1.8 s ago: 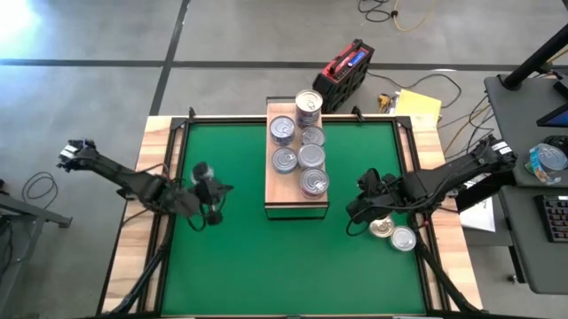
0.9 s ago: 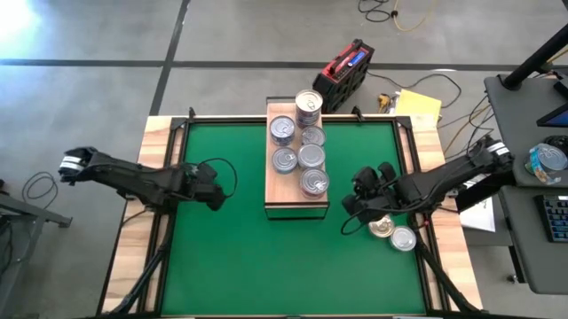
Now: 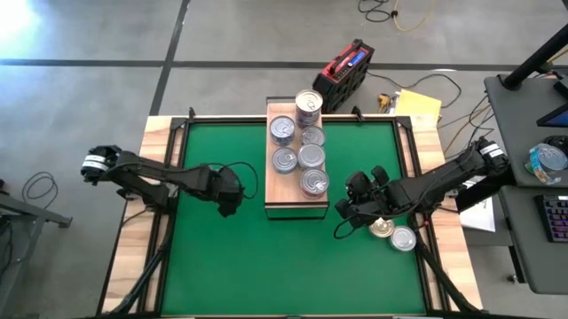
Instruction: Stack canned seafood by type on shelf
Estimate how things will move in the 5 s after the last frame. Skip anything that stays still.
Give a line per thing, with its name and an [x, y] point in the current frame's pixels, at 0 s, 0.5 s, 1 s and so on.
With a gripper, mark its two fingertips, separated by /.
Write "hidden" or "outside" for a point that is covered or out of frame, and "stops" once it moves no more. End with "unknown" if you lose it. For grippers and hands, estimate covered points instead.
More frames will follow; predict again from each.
silver can with teal label: hidden hidden hidden hidden hidden hidden hidden [224, 222] [227, 229] [234, 240] [236, 245]
robot's left gripper: [219, 189]/[219, 189] [205, 179]/[205, 179] [203, 180]/[203, 180] [204, 185]/[204, 185] [214, 197]/[214, 197] [219, 218]/[219, 218] [227, 229]/[227, 229] [220, 221]/[220, 221] [225, 226]/[225, 226] [233, 241]/[233, 241] [233, 235]/[233, 235]
robot's right gripper: [346, 184]/[346, 184] [345, 184]/[345, 184] [345, 184]/[345, 184] [345, 184]/[345, 184] [345, 184]/[345, 184] [345, 185]/[345, 184] [343, 184]/[343, 184] [338, 183]/[338, 183] [337, 182]/[337, 182] [336, 188]/[336, 188] [338, 216]/[338, 216]

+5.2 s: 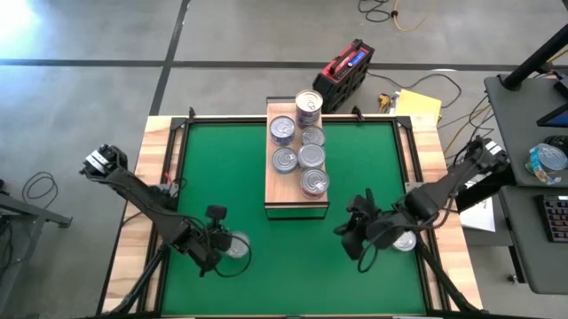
silver can with teal label: [236, 245] [236, 245] [236, 245] [237, 245] [239, 246] [240, 247] [239, 249] [239, 251] [239, 252] [239, 254] [240, 257]
robot's left gripper: [227, 235]/[227, 235] [222, 246]/[222, 246] [223, 248]/[223, 248] [225, 244]/[225, 244] [228, 247]/[228, 247] [230, 250]/[230, 250] [231, 255]/[231, 255] [230, 254]/[230, 254] [229, 255]/[229, 255] [230, 261]/[230, 261] [231, 265]/[231, 265]
robot's right gripper: [335, 231]/[335, 231] [309, 262]/[309, 262] [286, 266]/[286, 266] [270, 252]/[270, 252] [264, 254]/[264, 254] [257, 253]/[260, 251] [255, 255]/[263, 250] [253, 259]/[262, 252] [243, 260]/[253, 252] [237, 258]/[245, 251] [240, 261]/[245, 257]

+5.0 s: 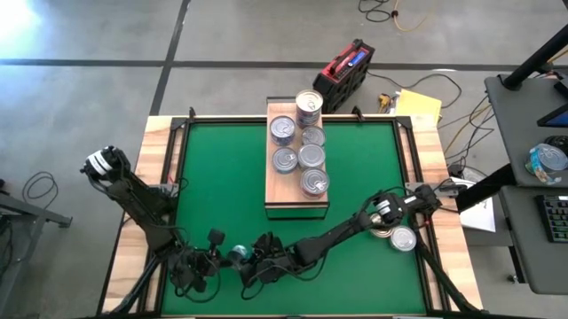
silver can with teal label: [240, 257] [256, 253] [274, 170] [280, 153] [283, 156] [282, 154] [286, 140] [297, 128] [321, 123] [333, 127] [330, 125]
robot's left gripper: [231, 265]/[231, 265] [229, 261]/[229, 261] [235, 231]/[235, 231] [239, 214]/[239, 214] [245, 180]/[245, 180] [259, 159]/[259, 159] [257, 141]/[257, 141] [243, 124]/[243, 124] [234, 117]/[234, 117] stops
robot's right gripper: [240, 261]/[245, 257] [258, 257]/[263, 252] [278, 176]/[283, 171] [283, 147]/[285, 143] [285, 158]/[287, 155] [282, 150]/[285, 148] [287, 140]/[289, 138] [299, 129]/[302, 127] [323, 123]/[325, 121] [336, 125]/[338, 125] [332, 125]/[333, 127]

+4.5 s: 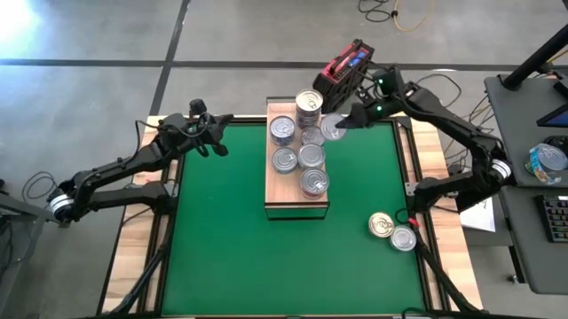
silver can with teal label: [333, 127] [330, 125] [327, 124] [325, 124] [323, 127] [320, 129] stops
robot's right gripper: [336, 125]/[338, 125] [332, 125]/[333, 127] [330, 124]/[332, 126] [325, 126]/[327, 128] [323, 127]/[325, 129] [323, 127]/[324, 130] [322, 128]/[324, 130] [321, 127]/[324, 131] [319, 127]/[323, 131] [321, 128]/[327, 130] [324, 130]/[331, 132]

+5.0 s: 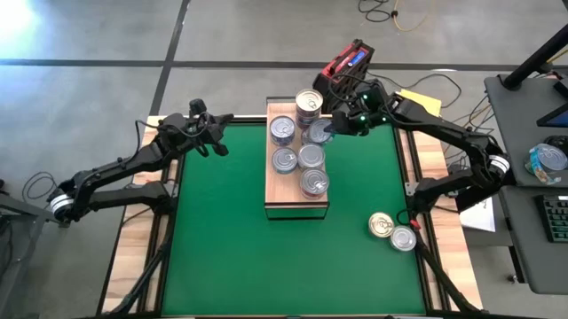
robot's left gripper: [233, 116]/[233, 116] [233, 116]/[233, 116] [233, 116]/[233, 116] [233, 116]/[233, 116] [233, 117]/[233, 117] [233, 117]/[233, 117] [233, 117]/[233, 117] [233, 117]/[233, 117] [234, 117]/[234, 117] [243, 134]/[243, 134] [251, 166]/[251, 166]
robot's right gripper: [324, 130]/[331, 132] [322, 136]/[329, 136] [324, 135]/[328, 135] [323, 133]/[326, 133] [321, 131]/[325, 132] [321, 131]/[325, 131] [319, 134]/[324, 134] [318, 134]/[326, 135] [332, 131]/[339, 127] [335, 149]/[340, 141] [336, 176]/[341, 167]

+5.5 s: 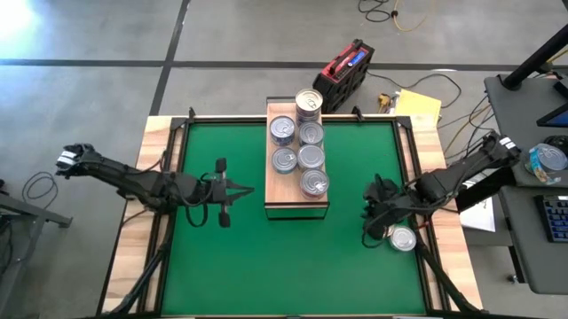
gold pull-tab can: [382, 225] [382, 225] hidden hidden hidden [364, 233] [365, 234] [365, 235] [356, 244] [341, 258] [335, 263]
robot's left gripper: [254, 190]/[254, 190] [261, 193]/[261, 193] [265, 193]/[265, 193] [266, 194]/[266, 194] [266, 194]/[266, 194] [266, 195]/[266, 195] [264, 205]/[264, 205] [264, 206]/[264, 206] [263, 207]/[263, 207] [268, 215]/[268, 215] [290, 244]/[290, 244]
robot's right gripper: [360, 215]/[363, 210] [380, 227]/[382, 225] [383, 230]/[383, 230] [373, 232]/[373, 232] [372, 229]/[372, 229] [353, 239]/[353, 239] [379, 222]/[379, 222] [374, 232]/[374, 232] [380, 223]/[380, 223] [345, 245]/[345, 245] [351, 248]/[351, 248]

